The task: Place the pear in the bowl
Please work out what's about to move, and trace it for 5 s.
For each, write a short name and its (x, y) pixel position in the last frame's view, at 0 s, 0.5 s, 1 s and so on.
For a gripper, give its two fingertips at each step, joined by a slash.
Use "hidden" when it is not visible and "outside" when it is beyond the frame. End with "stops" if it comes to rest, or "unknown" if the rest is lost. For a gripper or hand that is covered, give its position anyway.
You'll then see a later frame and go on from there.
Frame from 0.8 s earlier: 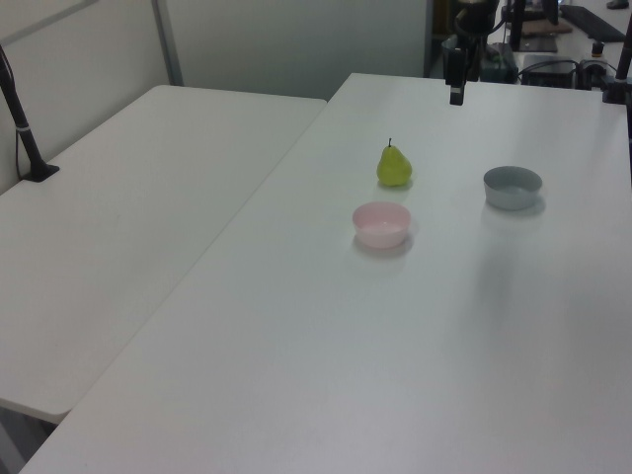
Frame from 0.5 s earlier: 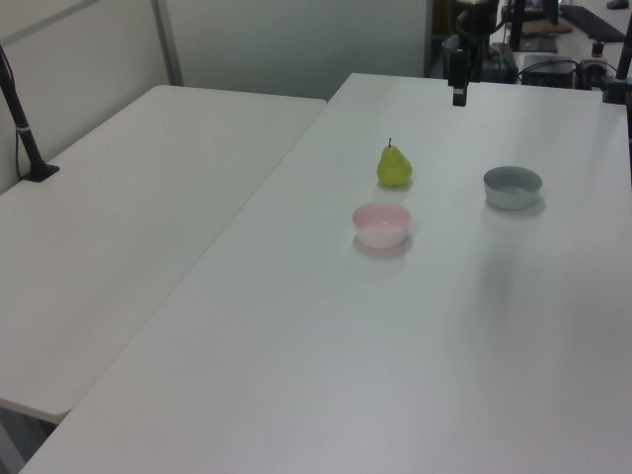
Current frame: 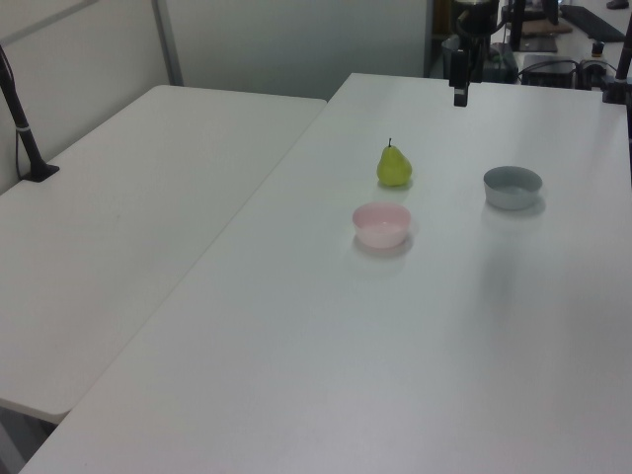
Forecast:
green pear: (394, 167) (394, 167) (394, 167) (394, 167) (394, 166) (393, 163) (398, 146) (397, 148) (386, 180) (382, 206) (387, 214)
gripper: (475, 83)/(460, 105) (465, 82)/(455, 103) (440, 102)/(430, 122) (414, 137)/(404, 158) (401, 153)/(391, 174) (393, 156)/(385, 171) (392, 139)/(383, 154) (400, 132)/(391, 147) (382, 177)/(373, 194) (378, 191)/(369, 208) (380, 190)/(368, 213)

